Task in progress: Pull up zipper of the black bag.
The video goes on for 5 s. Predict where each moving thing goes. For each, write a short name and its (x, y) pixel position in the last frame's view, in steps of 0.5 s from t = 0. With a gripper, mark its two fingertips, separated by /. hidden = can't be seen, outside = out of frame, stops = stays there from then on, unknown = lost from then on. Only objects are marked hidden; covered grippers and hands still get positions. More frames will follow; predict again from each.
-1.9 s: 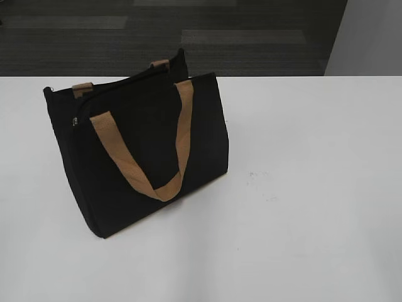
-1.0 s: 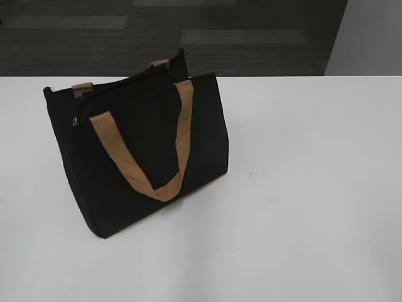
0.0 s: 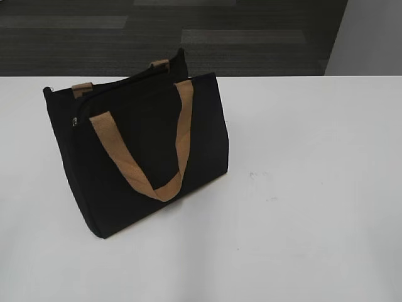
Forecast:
metal zipper pull with ring: (75, 122) (75, 122) (75, 122) (75, 122) (75, 122) (75, 122) (75, 122) (75, 122) (76, 118) (78, 107) (82, 102)
robot's left gripper: outside outside outside (7, 122)/(27, 148) (49, 136)/(65, 158) (72, 161)/(85, 182) (80, 173)/(88, 188) (83, 161)/(90, 174) (87, 169)/(87, 170) (59, 116)/(60, 117) (56, 88)/(57, 89)

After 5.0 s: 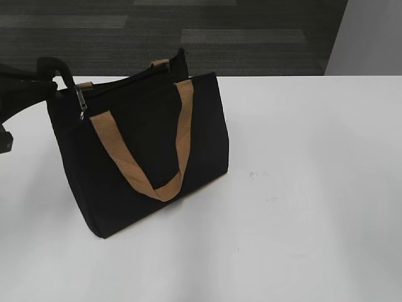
metal zipper pull with ring: (82, 102) (83, 102) (84, 103) (88, 101) (88, 101) (87, 100) (86, 100) (85, 99) (84, 97) (83, 95) (83, 93)
robot's left gripper: (56, 88)/(57, 89) (63, 85)/(64, 87) (44, 64)/(45, 66) (35, 55)/(37, 57) (34, 54)/(36, 56) (31, 54)/(32, 57) (31, 54)/(32, 57) (30, 54)/(32, 57) (29, 54)/(31, 57) stops
robot's right gripper: outside (313, 34)/(330, 19) (178, 23)/(197, 11) (114, 68)/(133, 54) (101, 85)/(113, 65) (97, 103)/(103, 85) (85, 98)/(91, 78) (88, 111)/(92, 96) (89, 106)/(92, 99) (89, 102)/(91, 98) (88, 98)/(91, 96)

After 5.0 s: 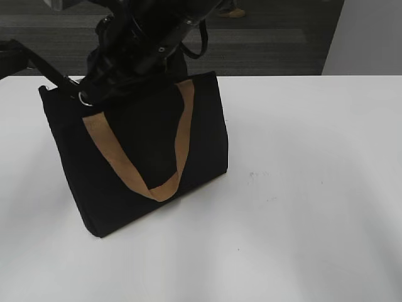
metal zipper pull with ring: (84, 93) (82, 94) (82, 95) (85, 93) (94, 91) (105, 92) (123, 89) (147, 83) (171, 76) (175, 75) (175, 75)
robot's left gripper: (27, 55)/(28, 57) (27, 55)/(28, 57) (27, 55)/(28, 57) (27, 66)/(29, 68) (22, 103)/(23, 105) (9, 132)/(10, 135) (8, 134)/(9, 136) (8, 134)/(9, 136) (8, 134)/(9, 136) (11, 98)/(35, 131) outside/(12, 164)
robot's right gripper: (89, 98)/(91, 95) (88, 98)/(92, 93) (89, 95)/(89, 95) (88, 89)/(88, 89) (116, 81)/(116, 81) (119, 83)/(119, 83) (150, 73)/(150, 73) (200, 59)/(200, 59) (203, 58)/(203, 58) (201, 38)/(214, 24) (260, 70)/(271, 53)

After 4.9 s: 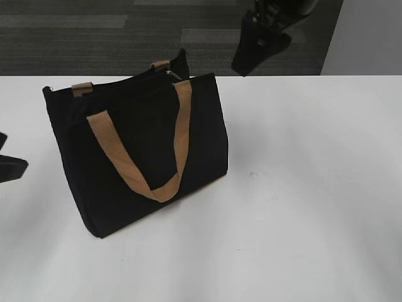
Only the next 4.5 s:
robot's left gripper: (19, 134)/(35, 162) outside outside outside outside outside stops
robot's right gripper: (236, 71)/(244, 54) (336, 34)/(362, 23) outside outside outside outside outside outside outside outside

